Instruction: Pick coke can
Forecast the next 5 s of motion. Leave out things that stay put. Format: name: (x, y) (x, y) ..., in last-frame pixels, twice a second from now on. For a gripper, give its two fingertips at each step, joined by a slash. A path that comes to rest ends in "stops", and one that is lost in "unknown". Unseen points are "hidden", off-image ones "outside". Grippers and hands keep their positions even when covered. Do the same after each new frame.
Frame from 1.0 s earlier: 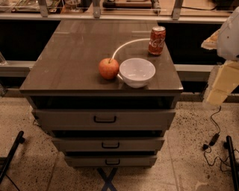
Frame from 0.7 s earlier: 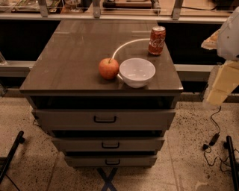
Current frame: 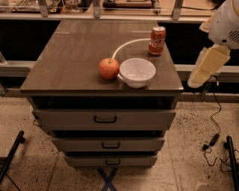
red coke can: (157, 41) (157, 41) (157, 41) (157, 41) (157, 41) (157, 41) (157, 41) (158, 41) (161, 39) (162, 38) (160, 35)
robot gripper: (192, 84)/(201, 28) (175, 67)/(184, 28) (158, 49)/(168, 27) (146, 36)/(156, 26) (146, 34)/(154, 26) (146, 33)/(153, 26) (147, 35)/(153, 28) (150, 36)/(155, 29) (156, 35)/(159, 29) (157, 33)/(159, 28) (155, 30)/(157, 24)

